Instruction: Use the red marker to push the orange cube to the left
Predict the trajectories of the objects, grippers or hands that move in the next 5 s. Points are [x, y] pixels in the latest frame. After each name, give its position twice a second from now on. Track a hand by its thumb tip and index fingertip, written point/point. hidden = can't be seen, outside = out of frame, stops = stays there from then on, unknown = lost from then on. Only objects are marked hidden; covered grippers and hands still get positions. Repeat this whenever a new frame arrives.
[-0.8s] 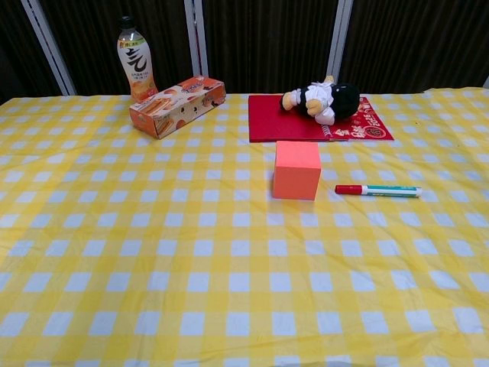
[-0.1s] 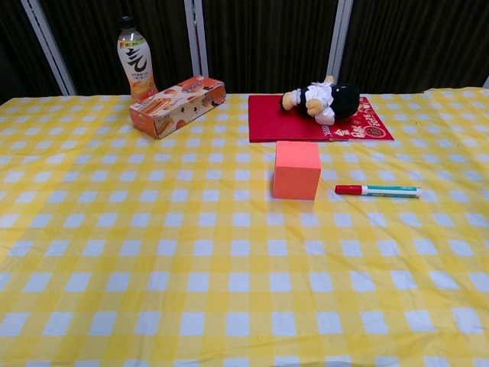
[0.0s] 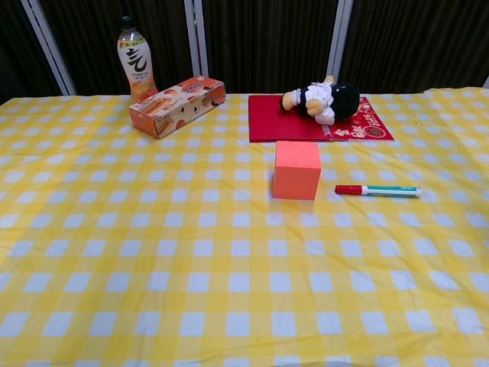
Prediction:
orange cube: [296, 170] [296, 170] [296, 170] [296, 170] [296, 170] [296, 170] [296, 170] [296, 170] [273, 170] [222, 177] [209, 179]
red-capped marker: [378, 191] [378, 191] [378, 191] [378, 191] [378, 191] [379, 190] [377, 187] [375, 173] [341, 168] [289, 172] [305, 175]
right robot hand: outside [453, 160]/[435, 131] [408, 170]/[397, 148] [393, 180]/[387, 164] [396, 190]/[392, 173] [397, 197]/[397, 183] [397, 198]/[400, 188] [395, 183]/[397, 174] [360, 177]/[362, 167] [310, 180]/[312, 169] [326, 183]/[327, 172]

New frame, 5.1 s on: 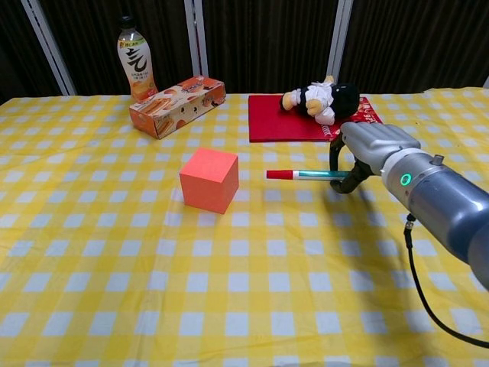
orange cube: [209, 180] [198, 180] [172, 182] [142, 187] [140, 187] [124, 188] [104, 190] [113, 189] stops
red-capped marker: [312, 175] [279, 179] [239, 184] [213, 189] [226, 187] [186, 189] [172, 185] [260, 156] [349, 166] [366, 189] [366, 196]
right robot hand: [332, 183]/[334, 173] [300, 188]/[302, 177] [262, 194]/[264, 182] [237, 198]/[240, 186] [250, 196]/[252, 185] [212, 199]/[214, 186] [200, 195]/[202, 181] [283, 164]/[285, 152] [373, 173]/[373, 162] [400, 181]/[386, 134] [470, 172]/[448, 101]

